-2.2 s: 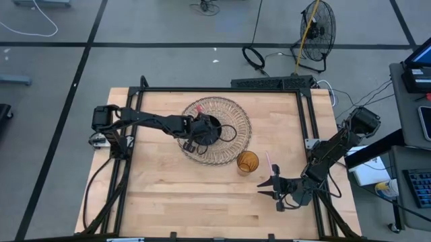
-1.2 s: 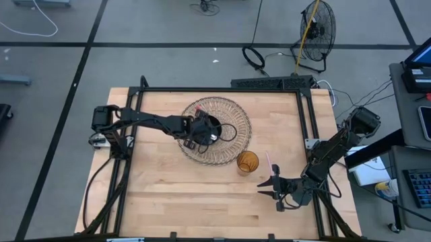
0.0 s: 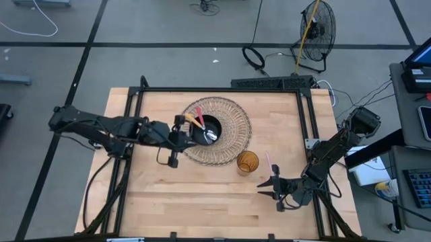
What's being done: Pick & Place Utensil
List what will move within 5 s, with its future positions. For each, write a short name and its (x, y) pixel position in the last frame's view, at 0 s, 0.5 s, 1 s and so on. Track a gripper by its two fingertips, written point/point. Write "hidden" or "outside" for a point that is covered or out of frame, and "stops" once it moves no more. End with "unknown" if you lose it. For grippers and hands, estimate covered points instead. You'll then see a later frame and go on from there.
amber plastic cup: (247, 163) (247, 163) (247, 163) (247, 163) (247, 163) (247, 163) (247, 163) (249, 162) (249, 162) (249, 161) (248, 146)
robot's left gripper: (199, 141)/(199, 142) (194, 157)/(194, 159) (188, 156)/(188, 158) (189, 157)/(189, 158) stops
robot's right gripper: (257, 192)/(257, 187) (257, 196)/(256, 192) (257, 198)/(255, 193) (255, 190)/(254, 185) (249, 179)/(248, 173) (246, 176)/(245, 169) (247, 173)/(246, 167) (247, 171)/(247, 169) (247, 171)/(247, 171) (247, 171)/(247, 171) (247, 159)/(247, 159)

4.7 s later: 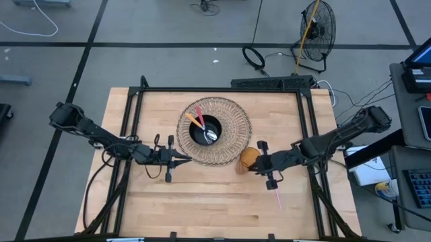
amber plastic cup: (249, 160) (247, 137) (240, 126) (239, 123) stops
robot's right gripper: (248, 169)/(248, 169) (245, 147)/(245, 147) (239, 132)/(239, 132) (236, 128)/(236, 128) (235, 126)/(235, 126) (235, 126)/(235, 126) (235, 127)/(235, 124) (233, 128)/(233, 124) (232, 128)/(231, 122) (243, 149)/(242, 143) (254, 166)/(255, 161)

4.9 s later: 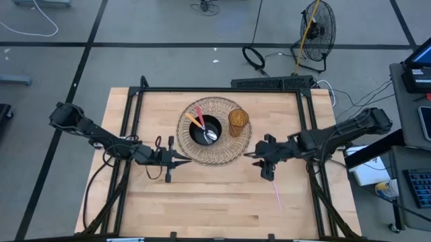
pink straw: (273, 180) (273, 180) (274, 180) (275, 181) (277, 179) (280, 178) (282, 177) (282, 176) (279, 173) (271, 167) (265, 146)
robot's right gripper: (252, 163)/(252, 157) (263, 166)/(266, 163) (267, 163)/(271, 160) (268, 163)/(272, 160) (267, 163)/(271, 160) (269, 162)/(271, 161) (270, 162)/(270, 161) (269, 162)/(269, 161) (264, 159)/(264, 159) (256, 154)/(256, 153) (255, 135)/(255, 134)

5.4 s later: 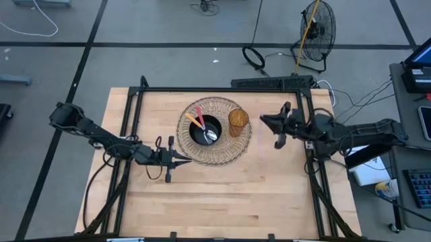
pink straw: (260, 128) (268, 107) (255, 105) (241, 102) (243, 107) (245, 113) (244, 116) (244, 117) (246, 118) stops
robot's left gripper: (192, 160)/(192, 161) (192, 160)/(192, 161) (192, 160)/(192, 161) (192, 160)/(192, 161) (192, 160)/(192, 161) (192, 160)/(192, 161) (192, 160)/(192, 161) (192, 160)/(192, 161) (192, 160)/(192, 161) (192, 157)/(192, 159) (197, 142)/(197, 143)
robot's right gripper: (260, 117)/(260, 117) (270, 98)/(270, 97) (258, 86)/(258, 86) (241, 88)/(242, 88) (241, 95)/(241, 95) (247, 103)/(247, 103) (246, 106)/(246, 105) (245, 107)/(247, 104) (255, 103)/(257, 98) (271, 110)/(272, 104) (271, 130)/(270, 124)

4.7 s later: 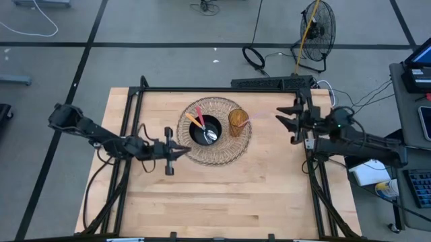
robot's left gripper: (191, 150)/(191, 151) (197, 134)/(197, 135) (179, 132)/(179, 133) (179, 133)/(179, 134) (175, 131)/(175, 132) (173, 131)/(173, 132) (173, 133)/(173, 134) (172, 137)/(172, 138) (171, 146)/(171, 147) (171, 142)/(171, 143) (171, 142)/(171, 143)
robot's right gripper: (275, 114)/(276, 108) (268, 138)/(267, 132) (266, 142)/(265, 136) (265, 147)/(264, 142) (267, 148)/(266, 142) (270, 146)/(270, 140) stops

